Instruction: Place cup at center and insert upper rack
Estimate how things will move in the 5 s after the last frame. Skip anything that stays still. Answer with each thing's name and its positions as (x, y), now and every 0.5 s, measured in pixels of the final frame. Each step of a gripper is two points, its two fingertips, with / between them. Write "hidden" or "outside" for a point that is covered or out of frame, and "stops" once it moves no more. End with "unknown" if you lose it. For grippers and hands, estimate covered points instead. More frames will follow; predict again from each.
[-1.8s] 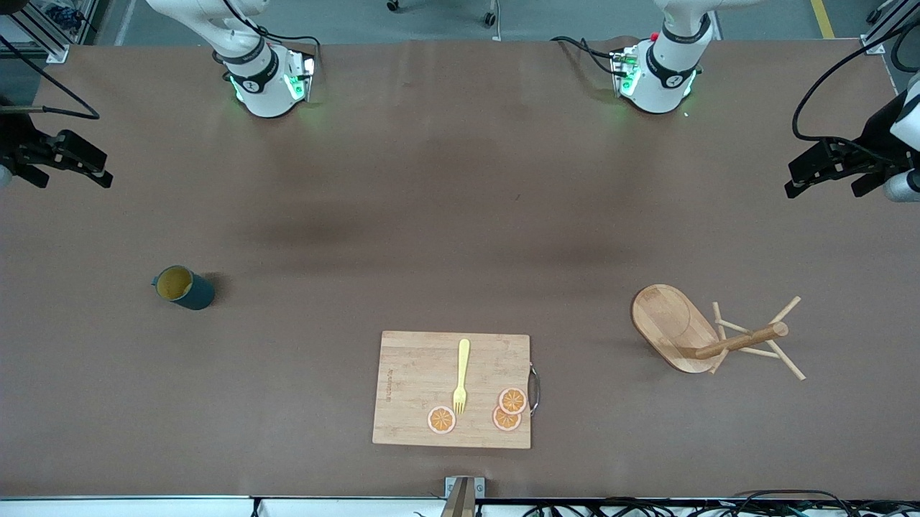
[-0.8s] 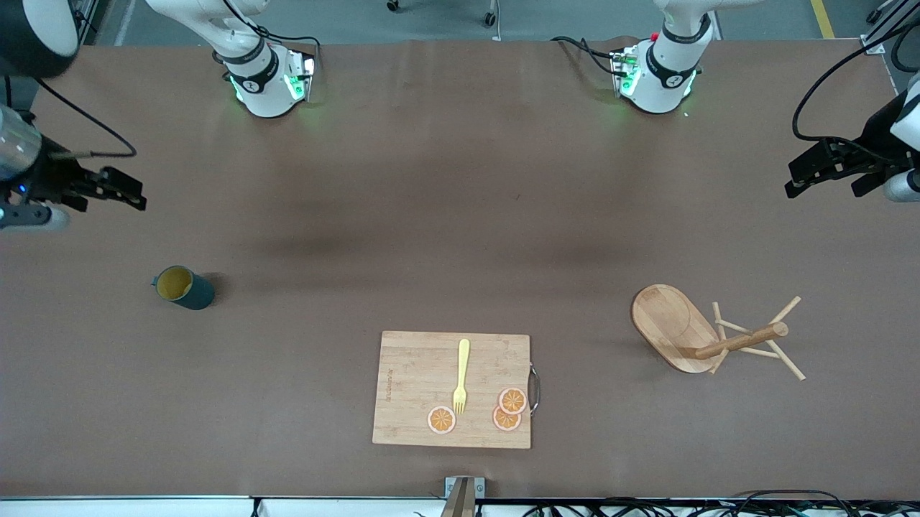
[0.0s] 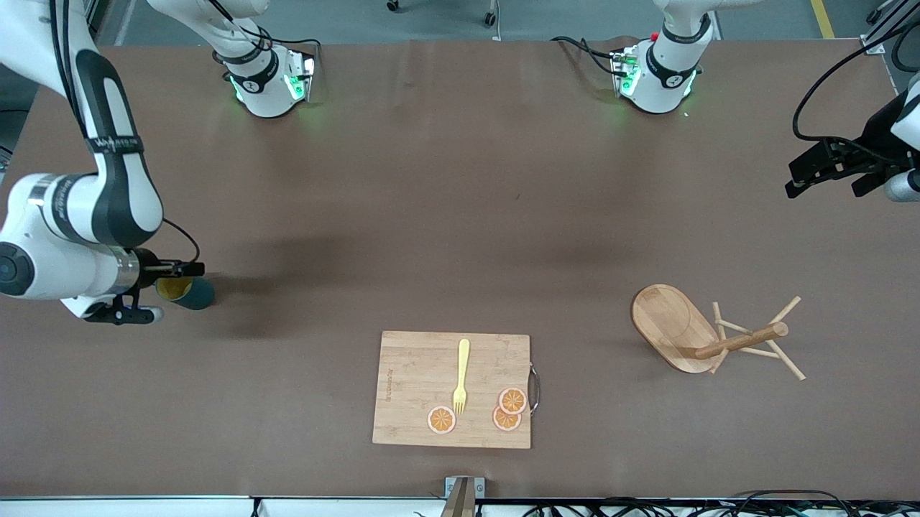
teal mug: (184, 287) (184, 287) (184, 287) (185, 287) (212, 288) (268, 291) (310, 293) hidden hidden (495, 227) (505, 225)
robot's right gripper: (158, 266)/(199, 267) (166, 283)/(205, 285) (176, 288)/(208, 289) (192, 284)/(206, 284) (197, 280)/(199, 280) (247, 283)/(248, 283) (341, 272)/(343, 272) (415, 249)/(417, 249) (467, 226)/(469, 226) (515, 214)/(517, 214) (518, 214)/(520, 214)

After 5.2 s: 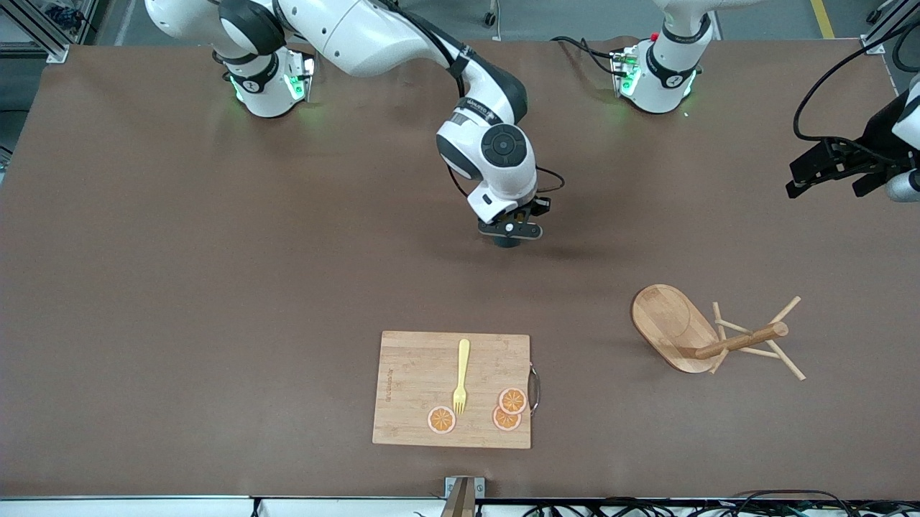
robot's left gripper: (792, 193)/(853, 191) (790, 193)/(851, 191) (729, 169)/(792, 176) (585, 125)/(644, 130) (463, 131)/(518, 132) (418, 152)/(465, 144) (424, 178)/(463, 169) (440, 207)/(476, 200) (444, 211)/(480, 204) (451, 224)/(486, 217) (451, 228)/(484, 222)
robot's right gripper: (517, 214)/(524, 215) (511, 213)/(547, 218) (445, 224)/(490, 236) (317, 242)/(365, 258) (170, 260)/(225, 273) (8, 255)/(71, 259) outside/(60, 240) (25, 225)/(88, 226) (19, 213)/(81, 215) (35, 203)/(95, 204) (36, 204)/(96, 205)

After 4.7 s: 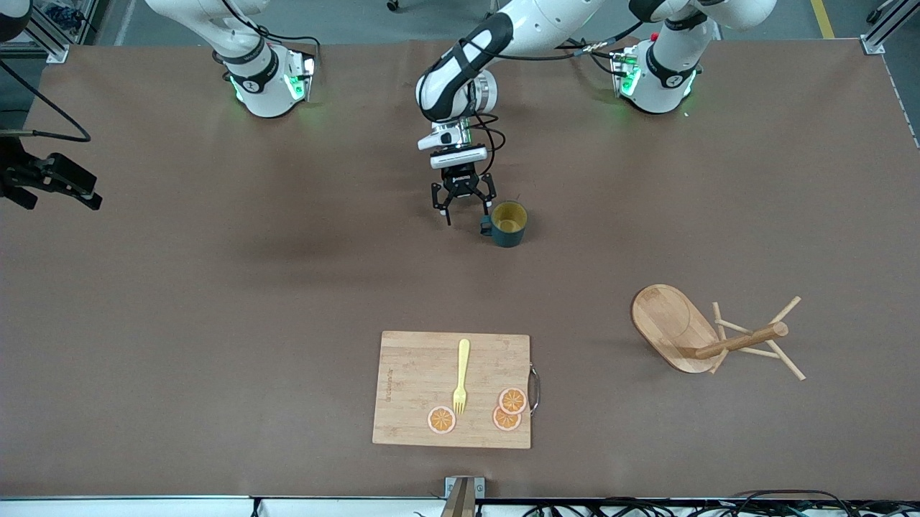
teal mug: (505, 224) (505, 224) (505, 224) (505, 224) (504, 225) (500, 227) (493, 227) (486, 223) (507, 227) (533, 239) (576, 252)
robot's left gripper: (452, 225)/(486, 218) (451, 229)/(484, 223) (453, 231)/(484, 225) (455, 233)/(486, 227) (459, 238)/(487, 232) (467, 241)/(480, 238) (471, 242)/(473, 242) (461, 239)/(463, 238) (469, 241)/(471, 240) (499, 259)/(500, 258) (553, 273)/(553, 271)

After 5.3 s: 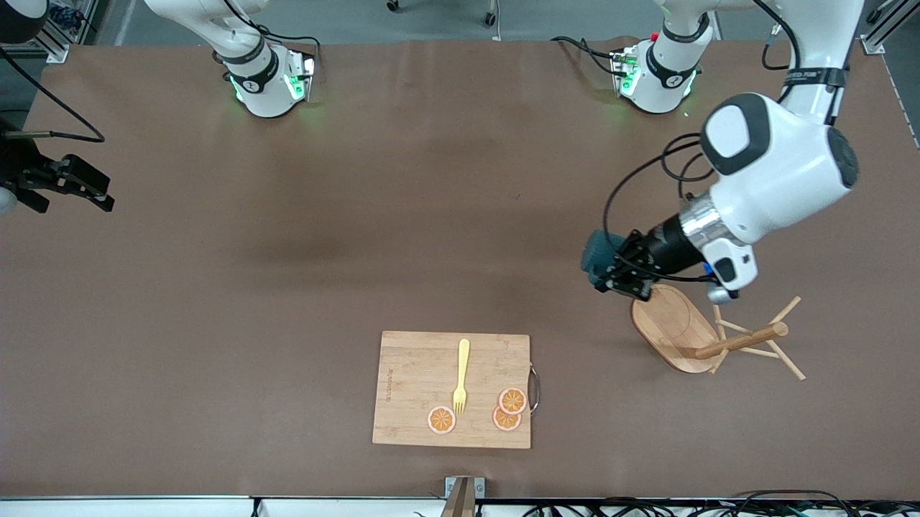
teal mug: (614, 260) (658, 280) (682, 305) (692, 313) (701, 321) (711, 328) stops
robot's left gripper: (596, 287)/(596, 285) (655, 311)/(655, 309) (682, 336)/(681, 334) (697, 347)/(696, 345) (712, 351)/(711, 349) (724, 357)/(720, 348) (777, 382)/(752, 340) (829, 312)/(823, 278) (802, 234)/(850, 226) (788, 205)/(844, 205) (780, 204)/(835, 205)

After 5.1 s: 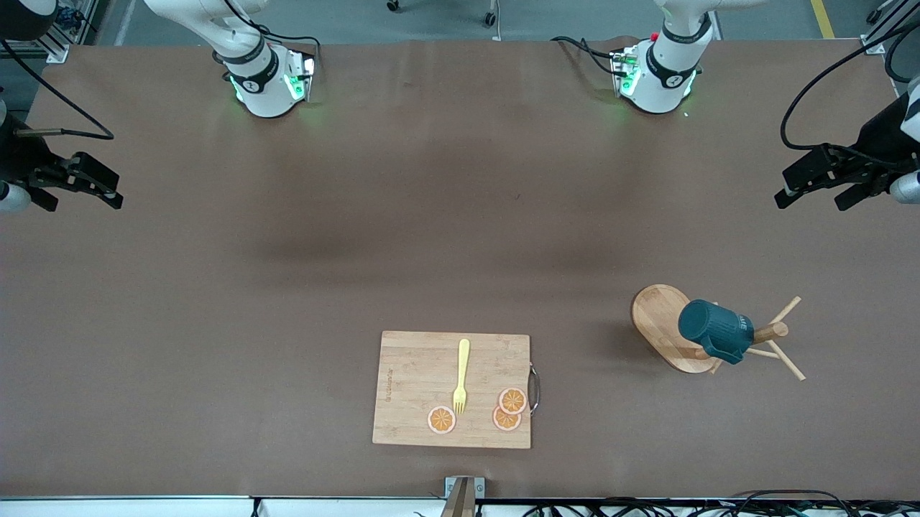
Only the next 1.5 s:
robot's left gripper: (780, 204)/(836, 205) (788, 205)/(846, 206) (795, 205)/(855, 206) (789, 191)/(848, 192)

